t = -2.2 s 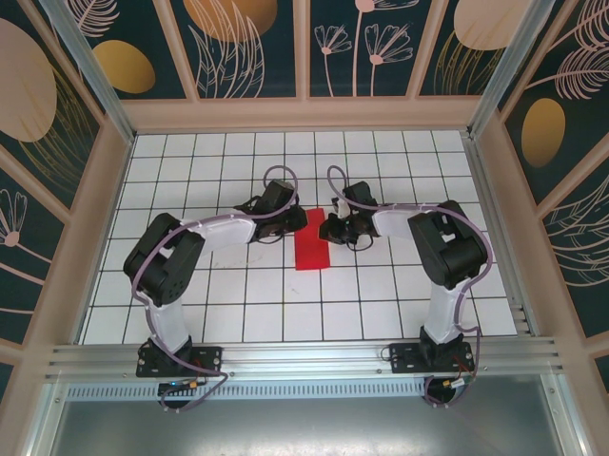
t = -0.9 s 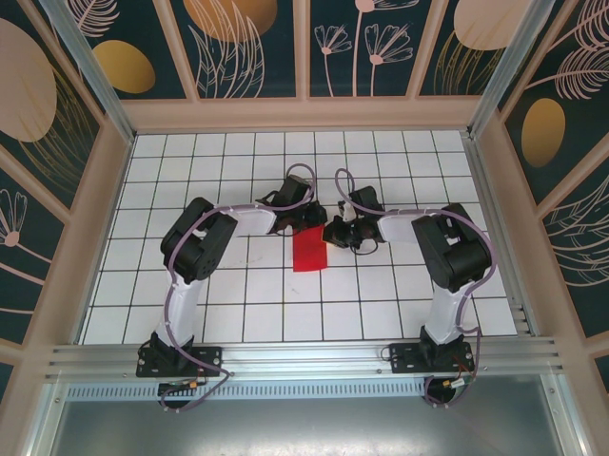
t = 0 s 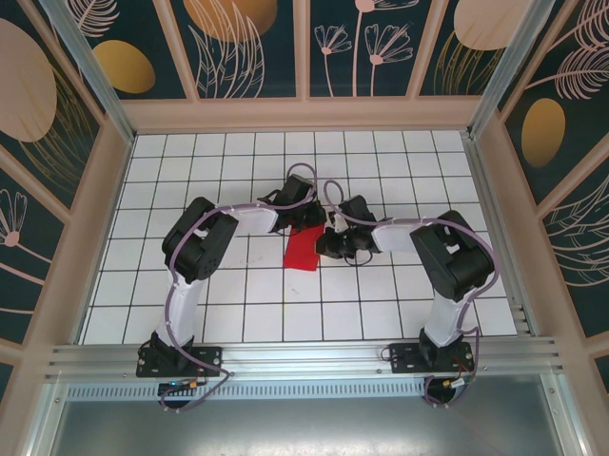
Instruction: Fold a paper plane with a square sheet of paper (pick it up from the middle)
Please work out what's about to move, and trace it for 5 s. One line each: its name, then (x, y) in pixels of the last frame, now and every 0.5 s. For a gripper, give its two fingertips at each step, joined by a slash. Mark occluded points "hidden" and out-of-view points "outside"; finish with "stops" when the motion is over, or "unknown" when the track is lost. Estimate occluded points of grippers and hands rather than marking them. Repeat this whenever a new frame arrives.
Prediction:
robot's left gripper: (320, 219)/(322, 218) (317, 217)/(319, 217) (316, 217)/(318, 216) (315, 216)/(319, 215) (310, 217)/(315, 215) (310, 243)/(313, 241) (316, 252)/(319, 251) (314, 259)/(317, 258) (314, 258)/(316, 258) (313, 258)/(316, 257) (299, 242)/(302, 241)
robot's right gripper: (316, 251)/(318, 252) (316, 258)/(318, 259) (314, 261)/(316, 262) (323, 250)/(326, 251) (328, 225)/(331, 226) (314, 227)/(316, 228) (315, 227)/(317, 227) (315, 226)/(317, 227) (318, 210)/(320, 211) (320, 205)/(322, 206) (311, 240)/(313, 241)

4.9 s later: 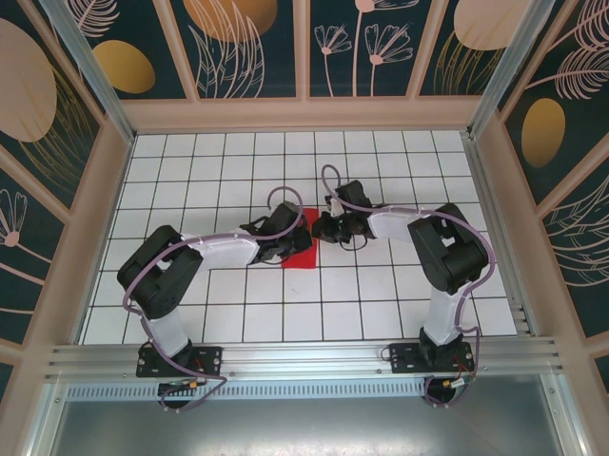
robot's left gripper: (304, 241)/(308, 240) (292, 248)/(294, 247) (293, 248)/(295, 247) (294, 248)/(296, 247) (294, 248)/(296, 247) (293, 248)/(296, 246) (281, 232)/(292, 226) (279, 250)/(295, 242) (282, 261)/(297, 253) (291, 256)/(303, 249) (293, 243)/(304, 237)
robot's right gripper: (312, 234)/(314, 235) (310, 255)/(311, 255) (312, 263)/(313, 264) (312, 269)/(314, 270) (310, 269)/(312, 270) (314, 267)/(316, 267) (312, 226)/(318, 227) (314, 224)/(322, 226) stops

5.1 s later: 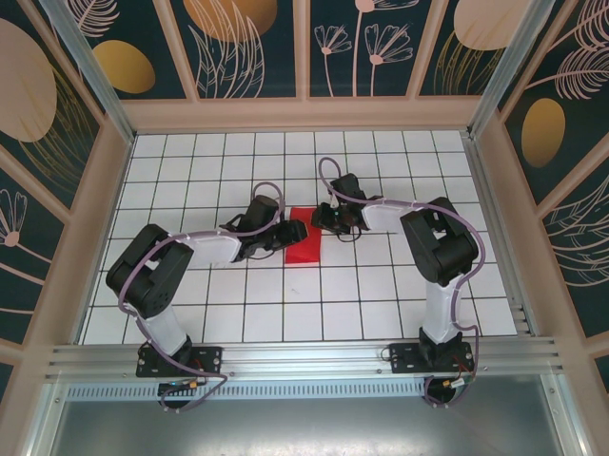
robot's left gripper: (293, 238)/(305, 233) (293, 250)/(302, 246) (298, 245)/(305, 242) (303, 239)/(314, 233) (303, 239)/(315, 232) (304, 239)/(315, 233) (306, 238)/(313, 234) (308, 236)/(315, 232) (309, 239)/(316, 235) stops
robot's right gripper: (314, 223)/(322, 225) (314, 223)/(322, 225) (314, 223)/(322, 225) (315, 222)/(322, 225) (324, 221)/(333, 225) (324, 232)/(332, 236) (320, 236)/(324, 238) (320, 238)/(321, 239) stops

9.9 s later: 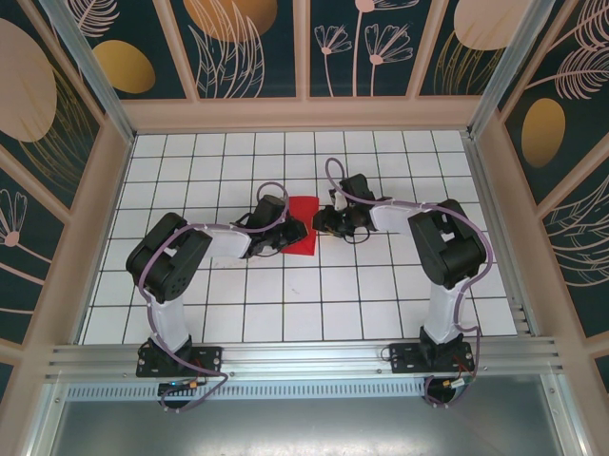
robot's right gripper: (313, 227)/(321, 230) (314, 230)/(316, 231) (315, 229)/(317, 230) (315, 229)/(317, 229) (313, 228)/(315, 228) (312, 226)/(314, 227) (311, 226)/(312, 226) (311, 227)/(313, 228) (310, 227)/(312, 227) stops

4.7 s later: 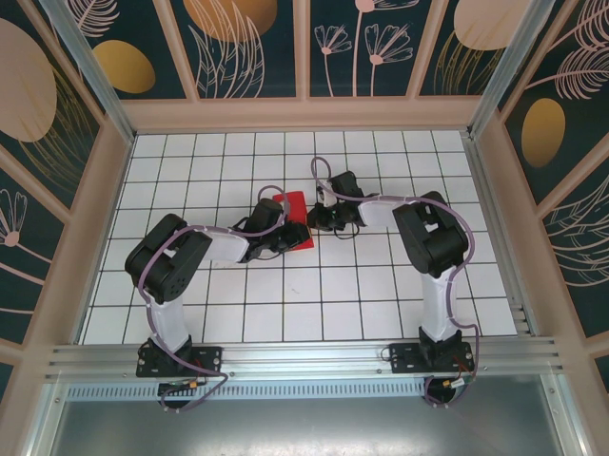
red folded paper: (293, 221) (293, 221) (293, 221) (293, 220) (292, 220) (292, 220) (292, 220) (292, 223) (292, 230) (292, 238) (292, 239)
robot's left gripper: (303, 238)/(309, 235) (303, 238)/(307, 236) (303, 239)/(306, 237) (302, 238)/(304, 237) (301, 238)/(303, 237) (301, 238)/(303, 237) (301, 238)/(303, 237) (300, 238)/(303, 237) (298, 242)/(302, 240) (297, 240)/(300, 238) (294, 239)/(297, 237)
robot's right gripper: (307, 224)/(309, 224) (307, 224)/(309, 224) (307, 224)/(308, 224) (308, 211)/(315, 214) (311, 222)/(312, 222) (309, 229)/(313, 230) (303, 197)/(307, 198) (297, 199)/(302, 200) (306, 218)/(310, 219) stops

